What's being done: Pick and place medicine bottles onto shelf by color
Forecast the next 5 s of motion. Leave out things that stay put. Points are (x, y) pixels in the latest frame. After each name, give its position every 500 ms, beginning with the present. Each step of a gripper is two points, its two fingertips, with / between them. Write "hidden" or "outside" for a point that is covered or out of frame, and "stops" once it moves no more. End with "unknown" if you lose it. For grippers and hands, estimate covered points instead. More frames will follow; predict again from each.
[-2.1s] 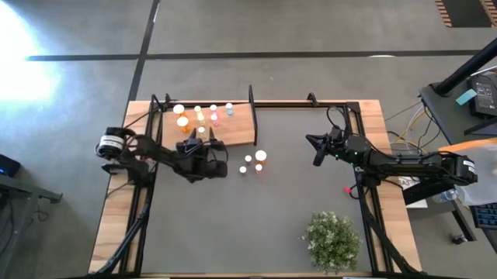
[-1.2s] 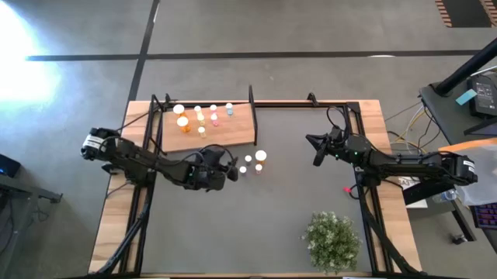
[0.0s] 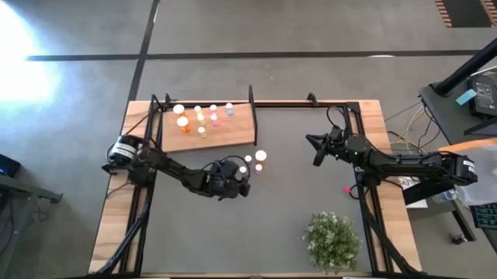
dark blue bottle with white cap: (243, 171) (243, 171) (241, 164) (238, 156) (236, 144) (233, 131) (231, 120) stops
robot's left gripper: (240, 167)/(250, 175) (240, 165)/(248, 171) (242, 167)/(246, 169) (237, 154)/(241, 157) (236, 129)/(239, 130) (229, 119)/(233, 120) (230, 118)/(234, 118) (229, 118)/(233, 118) (227, 117)/(235, 118) (227, 115)/(237, 117) (228, 120)/(238, 122)

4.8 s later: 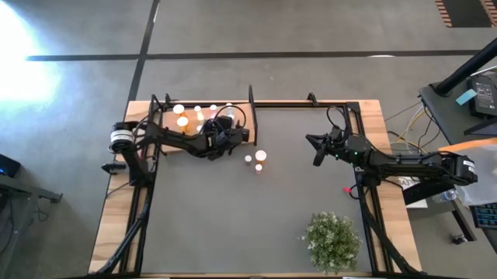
pink bottle with white cap: (259, 169) (259, 169) (259, 169) (259, 169) (259, 169) (259, 169) (258, 168) (258, 167) (259, 167) (237, 149) (221, 137)
robot's left gripper: (227, 117)/(238, 119) (231, 128)/(242, 132) (249, 163)/(256, 171) (254, 173)/(259, 182) (253, 169)/(260, 178) (254, 162)/(261, 170) (257, 160)/(263, 168) (259, 161)/(262, 164) (260, 160)/(263, 164) (238, 142)/(242, 145) (218, 132)/(223, 133)

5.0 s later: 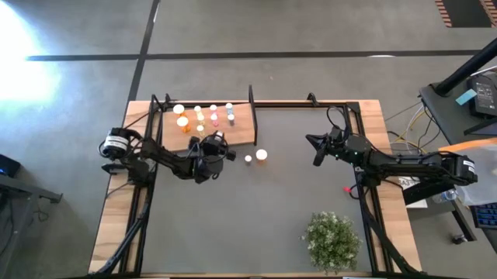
robot's left gripper: (218, 132)/(223, 133) (214, 128)/(219, 129) (213, 127)/(218, 128) (213, 126)/(218, 126) (212, 125)/(220, 127) (210, 120)/(219, 121) (231, 131)/(238, 136) (244, 151)/(250, 158) (245, 154)/(251, 162) stops

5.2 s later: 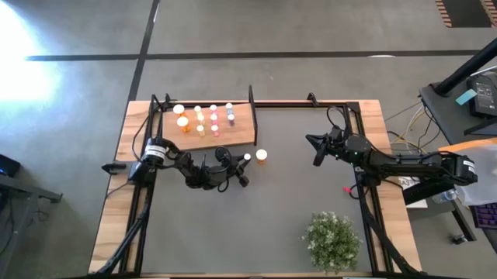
dark blue bottle with white cap: (247, 158) (240, 145) (234, 132) stops
robot's left gripper: (248, 156)/(250, 158) (240, 144)/(244, 147) (231, 128)/(235, 129) (229, 127)/(233, 128) (229, 127)/(233, 128) (232, 126)/(236, 128) (228, 125)/(232, 127) (229, 126)/(233, 127) (228, 127)/(236, 129) (228, 125)/(238, 128) (238, 141)/(247, 148)

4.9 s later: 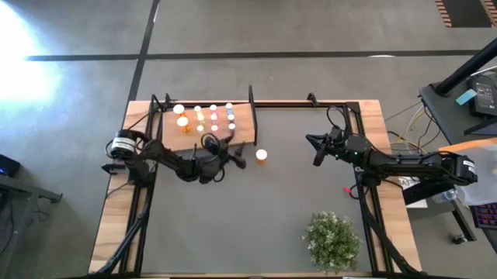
orange bottle with white cap: (262, 157) (262, 157) (262, 157) (262, 157) (262, 157) (262, 157) (259, 155) (256, 156) (254, 156) (236, 155) (212, 152)
robot's left gripper: (233, 134)/(243, 140) (249, 157)/(255, 167) (246, 154)/(255, 170) (252, 153)/(262, 169) (255, 147)/(266, 162) (256, 144)/(267, 157) (258, 146)/(265, 155) (253, 149)/(259, 156) (251, 150)/(257, 157) (231, 151)/(239, 157) (207, 150)/(216, 154)

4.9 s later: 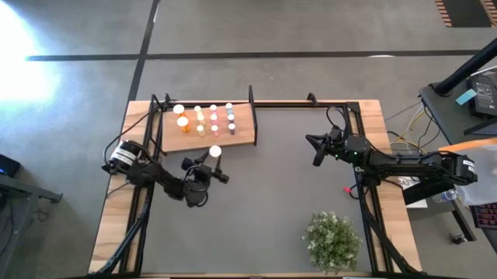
orange bottle with white cap: (216, 153) (199, 147) (188, 141) (189, 137) (190, 135) (189, 136) (188, 135) stops
robot's left gripper: (210, 151)/(219, 154) (194, 146)/(203, 149) (182, 140)/(192, 143) (183, 137)/(193, 138) (185, 134)/(194, 135) (184, 135)/(193, 136) (184, 136)/(193, 137) (181, 136)/(190, 137) (178, 136)/(189, 137) (178, 137)/(194, 138) (177, 133)/(193, 135)

